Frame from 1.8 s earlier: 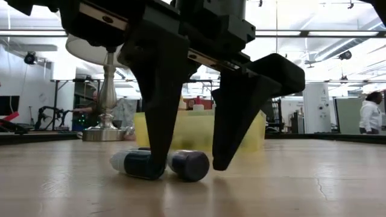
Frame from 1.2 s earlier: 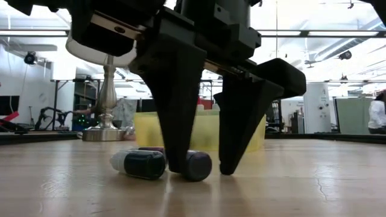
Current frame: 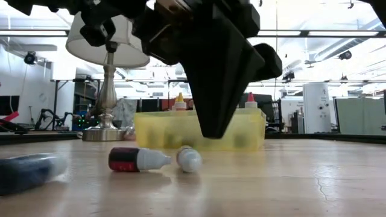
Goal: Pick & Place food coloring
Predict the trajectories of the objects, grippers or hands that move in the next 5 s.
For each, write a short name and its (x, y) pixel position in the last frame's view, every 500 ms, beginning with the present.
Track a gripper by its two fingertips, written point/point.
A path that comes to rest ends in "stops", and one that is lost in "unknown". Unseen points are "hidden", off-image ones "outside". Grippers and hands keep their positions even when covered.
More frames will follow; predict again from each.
pink-label food coloring bottle: (189, 159) (206, 158) (204, 158) (204, 159) (203, 156) (197, 128) (186, 1) hidden hidden hidden hidden
dark blue food coloring bottle: (27, 173) (2, 165) stops
robot's left gripper: (127, 4)/outside (128, 4)/outside (128, 5)/outside (129, 6)/outside (129, 6)/outside (129, 6)/outside (129, 2)/outside outside outside outside outside
robot's right gripper: (214, 138)/(214, 138) (186, 125)/(207, 130) (180, 129)/(211, 134) (202, 156)/(228, 154) (222, 172)/(234, 168) (228, 136)/(229, 136) outside/(213, 1) outside outside outside outside

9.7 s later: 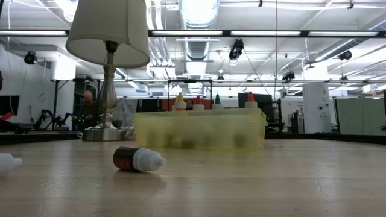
robot's right gripper: outside outside outside outside outside outside outside outside outside outside (226, 18)/(227, 21)

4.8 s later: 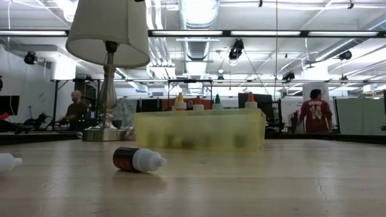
pink-label food coloring bottle: hidden hidden hidden (231, 116) hidden hidden hidden hidden (223, 118) (223, 118) (213, 110)
robot's right gripper: outside (227, 55)/(228, 57) (240, 94)/(241, 95) (232, 102)/(233, 103) (233, 122)/(235, 123) (232, 122)/(233, 122) (224, 121)/(226, 122) (230, 118)/(232, 118) (224, 103)/(225, 104) (224, 103)/(225, 104) (215, 91)/(217, 93)

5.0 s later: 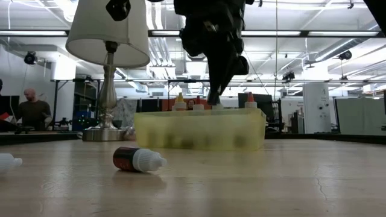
pink-label food coloring bottle: (213, 110) (214, 122) (215, 134) (221, 137) stops
robot's right gripper: (215, 91)/(217, 93) (220, 105)/(221, 106) (216, 125)/(217, 125) (223, 133)/(225, 133) (216, 124)/(221, 125) (204, 67)/(208, 74) (221, 1)/(221, 16) outside/(244, 7) outside outside outside/(336, 23)

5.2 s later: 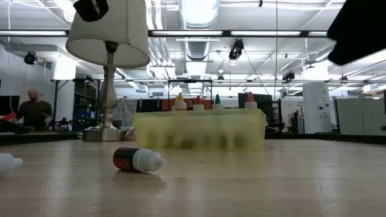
red-label food coloring bottle: (139, 160) (139, 160) (139, 160) (139, 160) (128, 160) (126, 160) (126, 160) (126, 160) (125, 161) (123, 161) (121, 160)
robot's right gripper: (333, 42)/(333, 60) (302, 88)/(295, 105) (233, 108)/(240, 120) (138, 178)/(168, 172) (110, 177)/(149, 174) (152, 207)/(179, 191) (148, 214)/(173, 196) (135, 211)/(165, 196) outside/(164, 204) outside outside

